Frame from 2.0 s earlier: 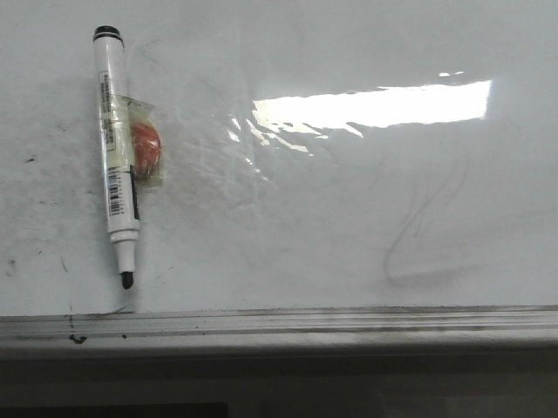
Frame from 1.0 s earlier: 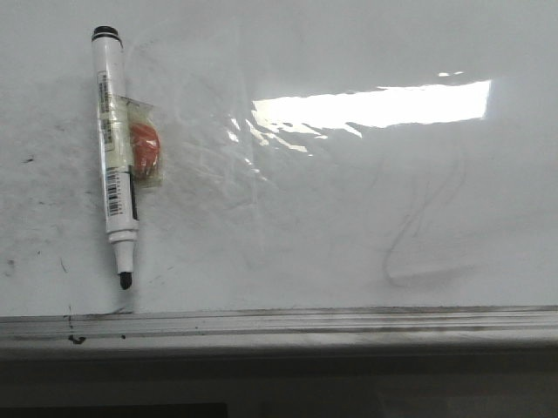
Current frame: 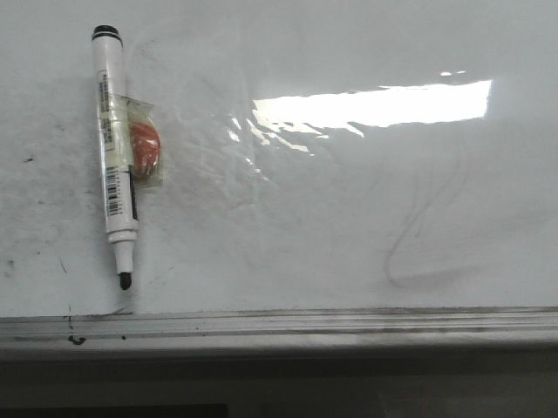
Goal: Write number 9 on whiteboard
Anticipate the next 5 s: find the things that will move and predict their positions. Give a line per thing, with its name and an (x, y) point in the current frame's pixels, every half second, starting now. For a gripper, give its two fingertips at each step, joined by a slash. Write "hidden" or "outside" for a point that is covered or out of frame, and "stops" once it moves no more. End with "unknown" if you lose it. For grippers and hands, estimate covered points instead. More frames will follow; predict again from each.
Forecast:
white marker with taped red magnet: (119, 156) (119, 156) (119, 156) (119, 156) (119, 156) (127, 154) (150, 149) (173, 140) (200, 134) (194, 141) (285, 2)
left gripper: outside outside outside outside (110, 165)/(96, 161) (152, 196)/(134, 189) (156, 207)/(144, 196) (163, 219)/(150, 194) (175, 218)/(159, 185) (174, 244)/(150, 192) outside
right gripper: outside outside outside outside outside outside outside (328, 40)/(391, 47) (155, 61)/(249, 64) (181, 103)/(227, 103) outside

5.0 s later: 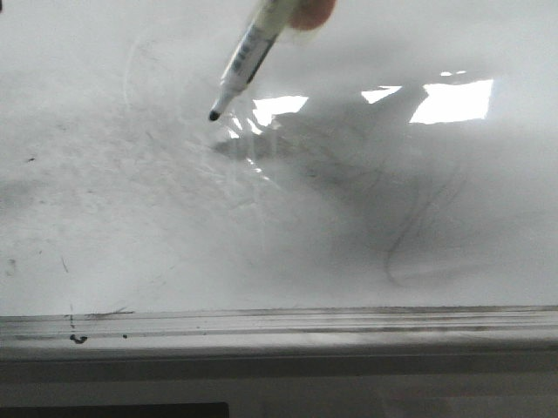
white marker with taped red magnet: (285, 2) (284, 2) (282, 3) (270, 19) (219, 98) (189, 105) (157, 108) (46, 124) (55, 144) stops
left gripper: outside outside outside outside (133, 181)/(97, 129) (157, 180)/(129, 148) (160, 179)/(145, 165) (70, 164)/(52, 176) (78, 184)/(59, 192) (81, 153)/(37, 185) outside
right gripper: outside outside outside outside (217, 33)/(263, 49) (177, 26)/(252, 48) (136, 10)/(244, 40) (113, 0)/(248, 37) (113, 0)/(248, 37) (140, 0)/(242, 24) outside

